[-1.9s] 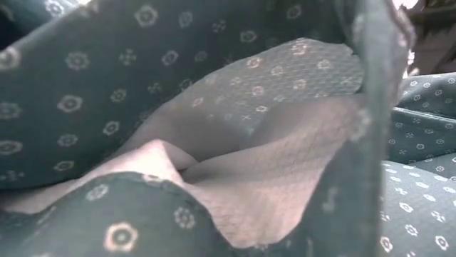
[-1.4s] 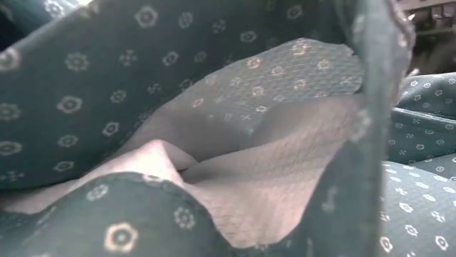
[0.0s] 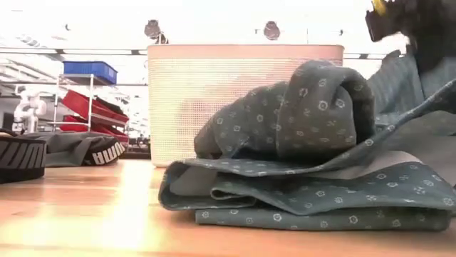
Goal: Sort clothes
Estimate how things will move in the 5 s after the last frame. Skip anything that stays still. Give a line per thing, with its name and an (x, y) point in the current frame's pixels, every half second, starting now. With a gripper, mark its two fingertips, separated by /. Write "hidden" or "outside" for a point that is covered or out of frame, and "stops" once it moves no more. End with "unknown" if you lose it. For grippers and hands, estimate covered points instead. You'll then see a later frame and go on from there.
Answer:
teal patterned garment: (324, 151) (320, 154) (315, 156) (312, 156) (310, 153) (310, 153) (305, 155) (294, 156) (293, 138) (300, 68) (251, 14)
robot's right gripper: (424, 88)/(424, 88) (321, 23)/(321, 23) (234, 109)/(234, 110) (212, 122)/(229, 145) (228, 69)/(255, 90) (353, 70)/(378, 82) (322, 90)/(354, 119) (304, 206)/(340, 210) (323, 174)/(326, 174) outside outside

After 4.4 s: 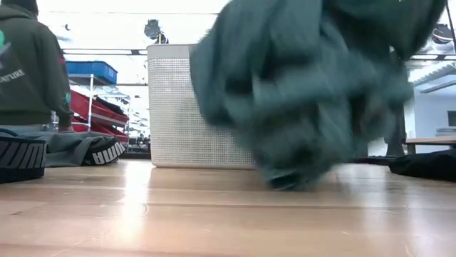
teal patterned garment: (310, 79) (261, 25) (242, 30) hidden hidden hidden hidden hidden hidden hidden hidden
white perforated laundry basket: (245, 106) (245, 106) (245, 106) (246, 106) (251, 106) (257, 106) stops
robot's left gripper: outside outside outside outside outside outside outside (135, 18)/(143, 6) (104, 94)/(117, 93) (105, 117)/(119, 117) (101, 135)/(115, 136)
robot's right gripper: (294, 23)/(295, 24) outside outside (215, 87)/(216, 87) (231, 104)/(232, 104) (221, 73)/(226, 76) (238, 17)/(245, 25) outside outside outside outside

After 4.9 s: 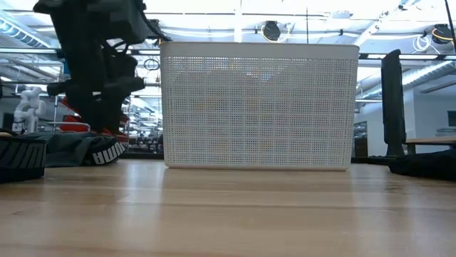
gray Puma boxer briefs: (68, 149) (66, 150) (63, 151) (148, 81) (185, 39) (148, 39) (111, 39) (132, 49) (126, 57) (107, 59) (119, 64)
robot's left gripper: (103, 131)/(117, 132) (96, 155)/(111, 156) (104, 163)/(105, 163) (132, 21)/(132, 20) outside outside outside outside outside outside outside
robot's right gripper: outside outside outside outside outside (273, 25)/(268, 46) (256, 45)/(250, 56) (254, 44)/(251, 58) (226, 59)/(228, 73) (196, 33)/(196, 33) (200, 27)/(201, 40)

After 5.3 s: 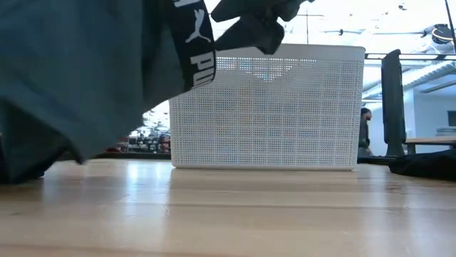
gray Puma boxer briefs: (89, 68) (89, 70) (93, 70) (99, 69) (138, 69) (203, 74) (259, 86) (274, 118) (276, 138) (277, 154) (278, 163)
robot's left gripper: outside outside outside outside outside outside outside outside (173, 71)/(174, 68) (171, 101)/(183, 75) (125, 96)/(137, 71)
robot's right gripper: (213, 29)/(214, 53) (208, 67)/(215, 87) (196, 58)/(205, 85) (198, 110)/(198, 112) (251, 31)/(251, 31) (283, 1)/(283, 1) outside (430, 44)/(430, 44) (399, 108)/(399, 108) (389, 117)/(389, 117) (395, 119)/(395, 119)

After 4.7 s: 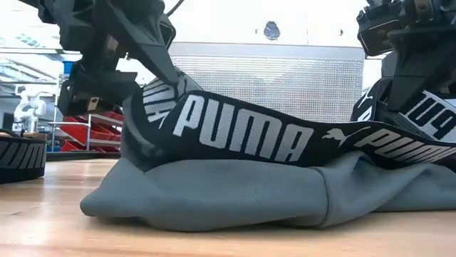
gray Puma boxer briefs: (278, 161) (278, 164) (278, 164) (271, 168) (313, 159) (334, 151) (322, 149) (316, 154) stops
robot's left gripper: (153, 115)/(170, 81) (122, 75)/(133, 54) (143, 45)/(154, 22) (144, 44)/(154, 21) (144, 44)/(153, 20) (144, 44)/(152, 21) (143, 44)/(151, 21) (141, 43)/(149, 20) (138, 43)/(142, 19) stops
robot's right gripper: (389, 117)/(389, 117) (393, 119)/(393, 119) (390, 123)/(403, 139) (368, 192)/(389, 200) (392, 178)/(393, 178) (366, 93)/(366, 93) (284, 117)/(284, 118) (267, 139)/(278, 151) (235, 39)/(261, 77) (283, 79)/(306, 98) (282, 124)/(308, 138)

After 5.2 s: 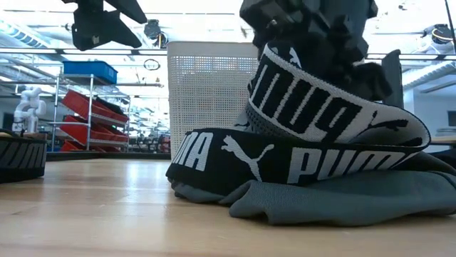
gray Puma boxer briefs: (315, 151) (319, 157) (324, 156) (261, 69) (244, 16) (264, 37) hidden hidden hidden hidden hidden
robot's left gripper: (138, 45)/(142, 21) (146, 49)/(151, 27) (146, 48)/(153, 26) (151, 47)/(159, 25) (163, 35)/(172, 11) (168, 27)/(177, 2) (168, 27)/(178, 3) (168, 28)/(177, 4) (169, 29)/(178, 5) (169, 31)/(179, 8) (170, 32)/(179, 9)
robot's right gripper: (286, 137)/(311, 149) (321, 231)/(336, 224) (311, 178)/(311, 178) (276, 36)/(276, 36) outside (279, 51)/(279, 51) (306, 103)/(306, 103) (293, 89)/(295, 90) (289, 36)/(294, 42) outside outside

